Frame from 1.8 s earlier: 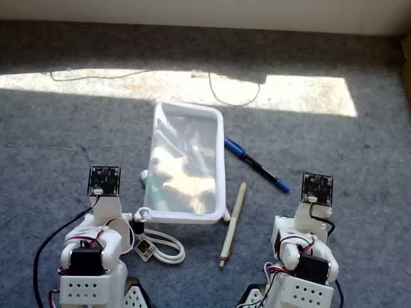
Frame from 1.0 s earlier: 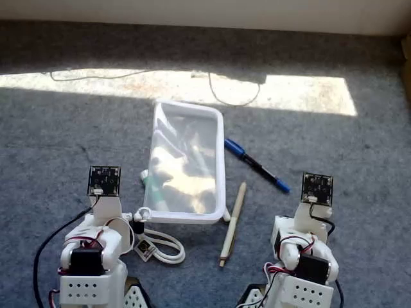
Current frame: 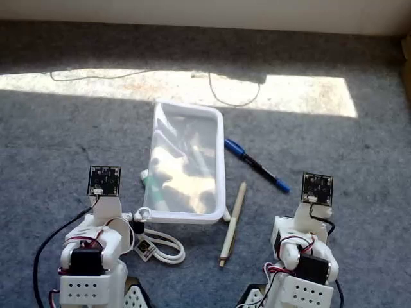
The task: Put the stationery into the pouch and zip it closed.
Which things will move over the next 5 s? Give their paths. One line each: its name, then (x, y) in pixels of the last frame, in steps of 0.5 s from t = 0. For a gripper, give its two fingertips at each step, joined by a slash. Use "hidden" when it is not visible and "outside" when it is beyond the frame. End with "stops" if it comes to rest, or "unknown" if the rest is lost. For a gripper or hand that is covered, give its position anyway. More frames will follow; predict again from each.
translucent white zipper pouch: (186, 163) (186, 163) (186, 163) (186, 163) (186, 163) (186, 163) (186, 163) (186, 163) (186, 162) (185, 160) (199, 158)
left gripper: (109, 218)/(116, 218) (109, 218)/(116, 218) (101, 214)/(108, 214) (84, 209)/(91, 208) (76, 210)/(83, 209) stops
right gripper: (297, 221)/(303, 223) (297, 221)/(303, 223) (292, 210)/(298, 209) (268, 191)/(274, 186) (225, 198)/(232, 193) (185, 227)/(200, 218) (172, 246)/(192, 234) (171, 251)/(184, 243) (181, 234)/(189, 230) (197, 206)/(204, 204) (233, 191)/(240, 187)

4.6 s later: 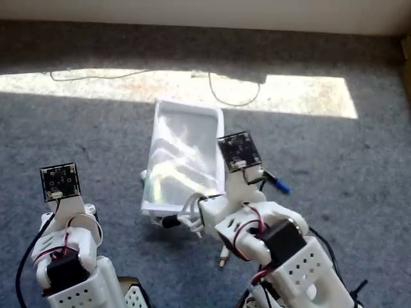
translucent white zipper pouch: (185, 159) (203, 157) (205, 157) (205, 157) (205, 157) (205, 157) (205, 157) (206, 157) (205, 154) (204, 148) (202, 143)
left gripper: (76, 210)/(83, 209) (76, 210)/(83, 209) (76, 210)/(83, 209) (76, 210)/(83, 209) (76, 210)/(83, 209) (76, 208)/(83, 207) (76, 205)/(83, 204) (76, 205)/(83, 203) (75, 203)/(82, 202) (79, 198)/(102, 194) (96, 186)/(145, 182)
right gripper: (200, 201)/(207, 198) (241, 189)/(248, 185) (247, 206)/(254, 203) (239, 221)/(254, 214) (217, 231)/(234, 218) (217, 235)/(234, 221) (218, 236)/(233, 223) (221, 236)/(229, 229) (211, 226)/(217, 220) (201, 212)/(207, 207) (196, 198)/(202, 194)

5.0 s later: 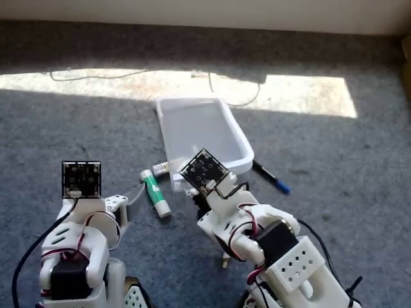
translucent white zipper pouch: (202, 143) (202, 140) (202, 140) (202, 137) (195, 136) (190, 137) (187, 137) (185, 137) (183, 137) (191, 137) (194, 138)
left gripper: (96, 186)/(145, 182) (121, 178)/(170, 186) (134, 171)/(180, 182) (136, 166)/(173, 172) (138, 166)/(157, 169) (137, 166)/(149, 168) (135, 165)/(144, 168) (133, 165)/(140, 167) (131, 164)/(137, 166) (128, 163)/(152, 168) (130, 162)/(156, 168)
right gripper: (196, 198)/(202, 194) (195, 194)/(201, 189) (195, 194)/(201, 189) (195, 194)/(201, 189) (198, 198)/(205, 193) (216, 191)/(223, 187) (233, 185)/(239, 182) (250, 180)/(256, 178) (266, 175)/(273, 173) (258, 176)/(264, 173) (254, 179)/(261, 175)

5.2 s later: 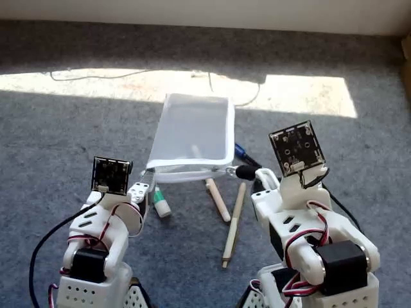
translucent white zipper pouch: (194, 139) (198, 139) (200, 140) (188, 144) (182, 149) (176, 154) (168, 146) (154, 141) (145, 140) (142, 140) (139, 141)
left gripper: (132, 162)/(153, 168) (131, 158)/(160, 167) (136, 156)/(163, 167) (138, 161)/(149, 168) (133, 162)/(140, 167) (126, 161)/(133, 166) (117, 144)/(124, 148) (105, 138)/(112, 140) (97, 138)/(104, 139) (93, 139)/(99, 140) (89, 140)/(96, 141)
right gripper: (256, 179)/(262, 176) (255, 180)/(261, 177) (254, 181)/(261, 178) (250, 187)/(257, 183) (251, 185)/(268, 180) (254, 182)/(283, 176) (257, 177)/(283, 171) (256, 171)/(279, 164) (244, 159)/(266, 151) (238, 157)/(258, 148) (237, 160)/(255, 150)

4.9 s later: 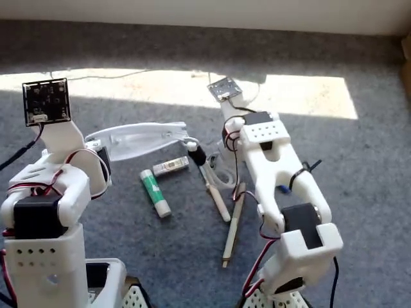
translucent white zipper pouch: (139, 141) (139, 141) (139, 141) (139, 141) (143, 141) (143, 126) (142, 118) stops
blue and black marker: (256, 166) (256, 166) hidden (259, 158) (270, 123) (250, 122) (219, 105) (186, 86) (163, 82) (150, 80) hidden
left gripper: (89, 140)/(96, 141) (89, 141)/(96, 141) (89, 141)/(96, 141) (89, 141)/(96, 141) (94, 140)/(100, 141) (92, 119)/(99, 120) (91, 109)/(98, 109) stops
right gripper: (237, 159)/(256, 150) (238, 162)/(252, 153) (243, 160)/(250, 154) (247, 147)/(254, 142) (256, 104)/(265, 101) (239, 95)/(251, 94) (208, 78)/(224, 76) (174, 64)/(193, 60) (150, 63)/(168, 56) (137, 70)/(155, 61) (138, 92)/(158, 79)

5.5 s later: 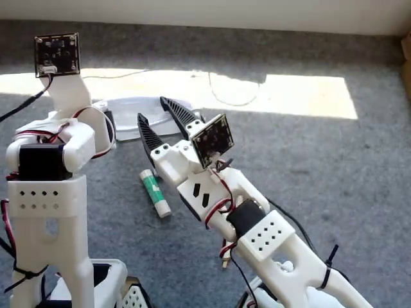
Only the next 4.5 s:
right gripper: (139, 114)/(161, 97) (157, 121)/(181, 104) (223, 142)/(249, 136) (234, 175)/(265, 175) (232, 187)/(259, 188) (229, 196)/(255, 197) (228, 203)/(253, 203) (228, 204)/(251, 204) (228, 201)/(248, 201) (234, 200)/(246, 199)

